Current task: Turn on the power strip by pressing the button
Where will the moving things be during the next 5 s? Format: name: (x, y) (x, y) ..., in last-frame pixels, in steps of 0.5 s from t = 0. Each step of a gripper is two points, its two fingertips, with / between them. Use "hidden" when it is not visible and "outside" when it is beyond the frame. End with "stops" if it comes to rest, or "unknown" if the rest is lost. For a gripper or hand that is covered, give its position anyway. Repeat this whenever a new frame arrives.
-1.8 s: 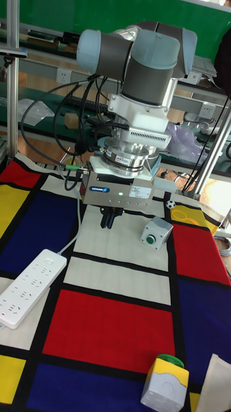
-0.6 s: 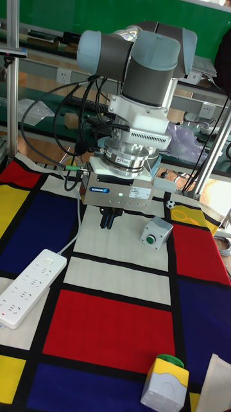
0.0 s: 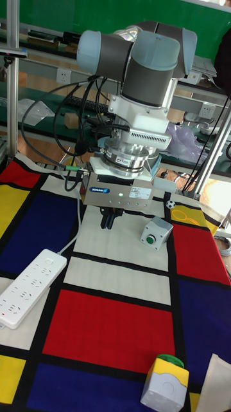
black two-finger gripper: (103, 228)/(109, 229) (104, 229)/(109, 229) (104, 229)/(110, 230) (104, 229)/(110, 230) (104, 229)/(110, 230) (104, 229)/(110, 230) (104, 229)/(110, 229) (103, 228)/(109, 229) (102, 227)/(108, 228) (101, 227)/(107, 227) (98, 229)/(104, 229)

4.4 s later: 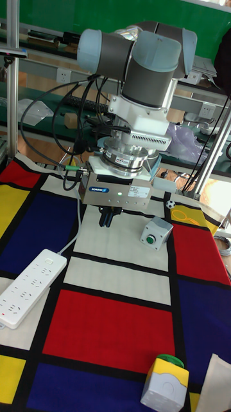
black two-finger gripper: (102, 226)/(108, 227) (99, 229)/(104, 229) (95, 231)/(101, 231) (99, 231)/(105, 231) (112, 228)/(118, 228) (104, 232)/(109, 231) (90, 236)/(94, 235) (73, 245)/(79, 241) (52, 262)/(67, 251) (49, 267)/(63, 255) (46, 271)/(60, 259)

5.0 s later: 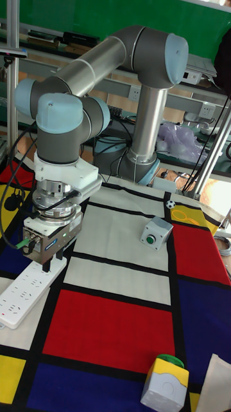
black two-finger gripper: (46, 271)/(60, 259) (44, 269)/(60, 254) (42, 267)/(60, 250) (41, 265)/(59, 248) (40, 262)/(58, 246) (42, 261)/(60, 245) (47, 258)/(64, 243) (47, 261)/(64, 245) (48, 262)/(65, 245) (49, 262)/(65, 246) (50, 262)/(66, 247)

